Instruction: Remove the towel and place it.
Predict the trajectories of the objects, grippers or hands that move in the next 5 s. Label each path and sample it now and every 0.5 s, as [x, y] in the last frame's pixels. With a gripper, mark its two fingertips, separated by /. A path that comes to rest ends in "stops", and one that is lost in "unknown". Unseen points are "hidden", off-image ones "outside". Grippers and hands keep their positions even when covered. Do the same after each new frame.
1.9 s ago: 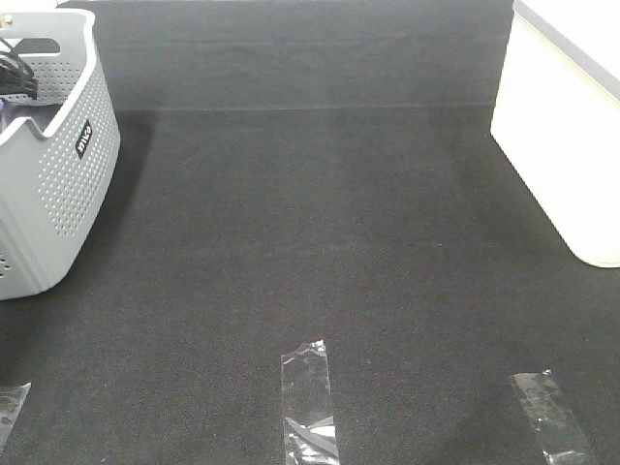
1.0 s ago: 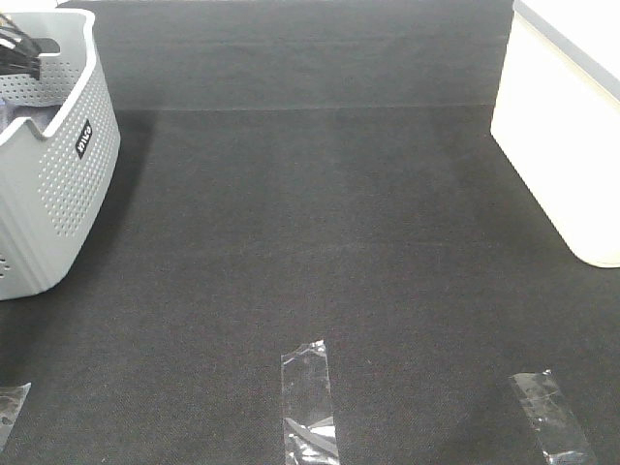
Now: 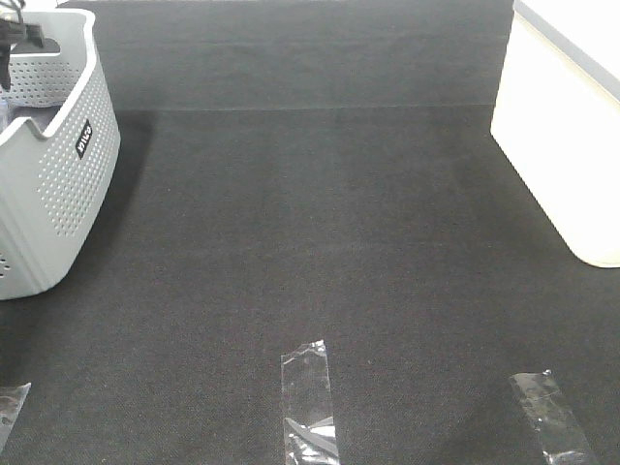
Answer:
left gripper: [0, 87]/[8, 91] [0, 86]/[18, 90] [0, 85]/[27, 89] [0, 85]/[24, 89] [0, 94]/[17, 98] [0, 115]/[12, 120] [0, 110]/[35, 114] [0, 117]/[30, 121] [0, 107]/[31, 112] [8, 109]/[43, 109] [18, 111]/[51, 109]

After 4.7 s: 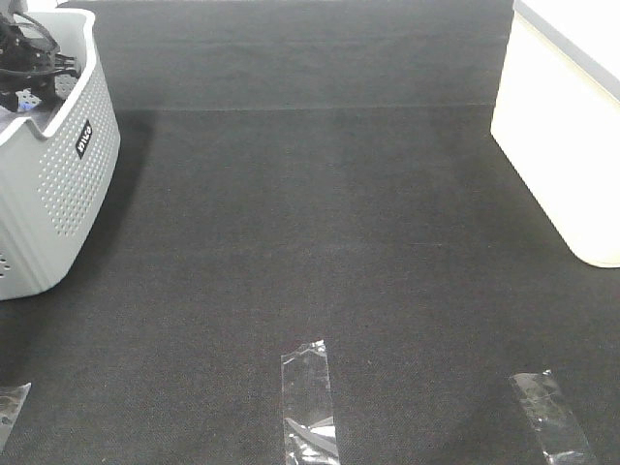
grey towel: [27, 116] [27, 116] [27, 116] [31, 112] [37, 106] [12, 75] [35, 56] [151, 42] [271, 97] [285, 92] [286, 97]
left gripper: [13, 111]/[51, 108] [23, 110]/[50, 109] [34, 109]/[48, 110] [40, 98]/[47, 100] [36, 81]/[43, 83] outside outside outside outside outside outside

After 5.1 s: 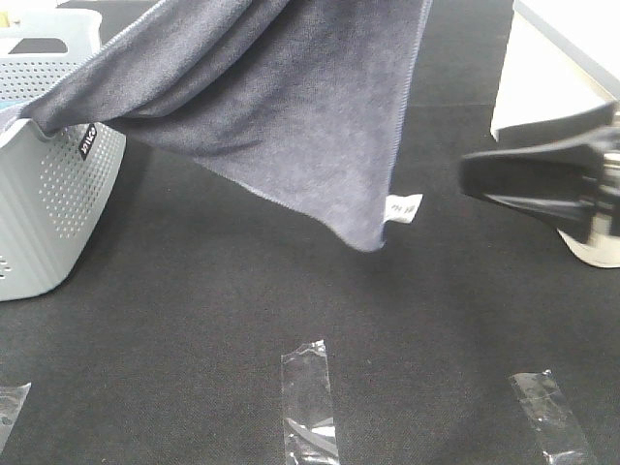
grey towel: [286, 99] [286, 93] [286, 93] [282, 98] [293, 87] [235, 73] [282, 86] [358, 83] [371, 98] [368, 116] [371, 166]
right gripper: [461, 174]/[498, 136] [395, 222]/[419, 191] [346, 232]/[366, 213] [351, 222]/[357, 212] [430, 138]/[433, 130] outside outside outside outside outside [565, 143]/[572, 142]

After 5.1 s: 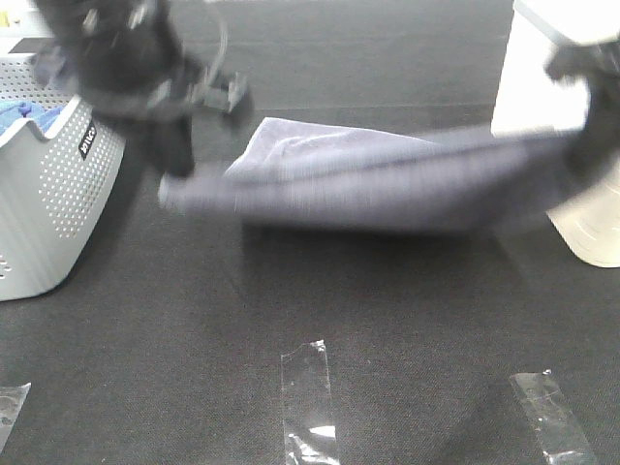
grey towel: [373, 179] [366, 255] [358, 331] [363, 334] stops
left gripper: [171, 177]/[184, 177] outside outside outside outside outside [131, 141]/[200, 152] [157, 136]/[219, 146] [187, 138]/[240, 148] [194, 137]/[246, 145] [210, 122]/[261, 126]
right gripper: [572, 167]/[579, 167] outside outside outside outside outside [491, 123]/[542, 122] [467, 137]/[508, 135] [440, 162]/[467, 159] [445, 183]/[453, 181] [452, 176]/[458, 174]

